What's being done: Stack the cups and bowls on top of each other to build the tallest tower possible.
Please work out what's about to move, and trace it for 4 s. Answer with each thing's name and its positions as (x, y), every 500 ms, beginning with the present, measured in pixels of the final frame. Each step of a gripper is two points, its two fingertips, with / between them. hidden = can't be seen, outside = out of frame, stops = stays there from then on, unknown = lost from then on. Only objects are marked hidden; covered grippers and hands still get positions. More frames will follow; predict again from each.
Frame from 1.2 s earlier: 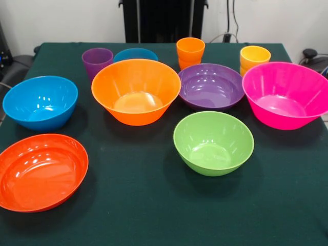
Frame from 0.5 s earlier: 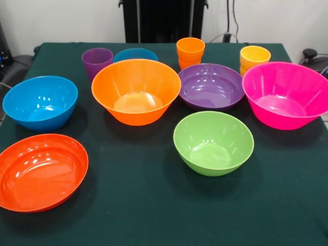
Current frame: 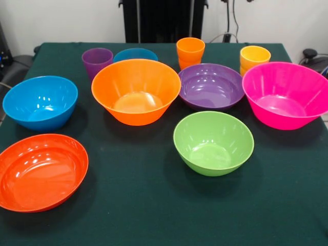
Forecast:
gripper: (249, 1)/(231, 2) (243, 17)/(226, 18) (237, 35)/(221, 36) (234, 43)/(218, 44) (230, 44)/(214, 44) (227, 44)/(211, 44) (228, 43)/(212, 43) (229, 46)/(213, 46) (230, 54)/(214, 54)

